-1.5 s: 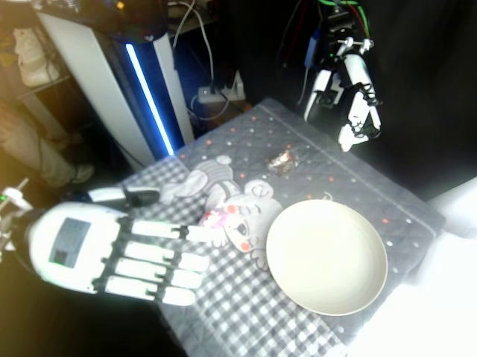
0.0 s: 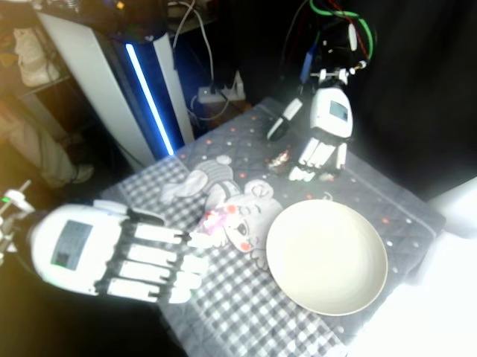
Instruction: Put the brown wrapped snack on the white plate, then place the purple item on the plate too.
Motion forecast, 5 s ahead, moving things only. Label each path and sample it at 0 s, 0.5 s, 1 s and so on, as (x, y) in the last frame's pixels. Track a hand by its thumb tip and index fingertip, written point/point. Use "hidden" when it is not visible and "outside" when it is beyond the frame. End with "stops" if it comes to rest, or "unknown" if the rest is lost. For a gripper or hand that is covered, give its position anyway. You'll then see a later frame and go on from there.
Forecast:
brown wrapped snack: (279, 163) (298, 162) (316, 161) (318, 182) (297, 234) (297, 234) (297, 234) (297, 234) (297, 234) (297, 234) hidden
left robot hand: (164, 222)/(213, 241) (165, 221)/(214, 241) (166, 221)/(215, 242) (169, 221)/(218, 241) (174, 222)/(223, 240) (192, 199)/(244, 212) (200, 190)/(254, 202) (208, 205)/(252, 213) (212, 216)/(236, 225) (238, 218)/(262, 220) (292, 225)/(314, 218)
right robot hand: (270, 138)/(291, 178) (288, 144)/(307, 177) (305, 150)/(322, 177) (313, 165)/(341, 197) (306, 195)/(363, 248) (293, 141)/(349, 184) (292, 135)/(342, 170) (296, 134)/(347, 168) stops

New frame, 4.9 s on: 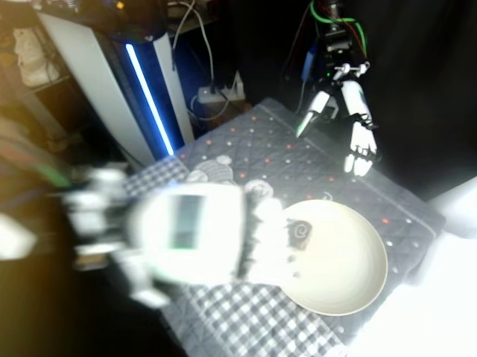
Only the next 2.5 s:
left robot hand: (259, 219)/(284, 216) (320, 239)/(341, 231) (313, 195)/(382, 190) (209, 181)/(269, 204) (185, 176)/(224, 191) (181, 158)/(215, 173)
right robot hand: (298, 136)/(347, 171) (292, 139)/(338, 175) (284, 129)/(330, 165) (291, 109)/(343, 134) (298, 95)/(359, 107) (299, 80)/(376, 101)

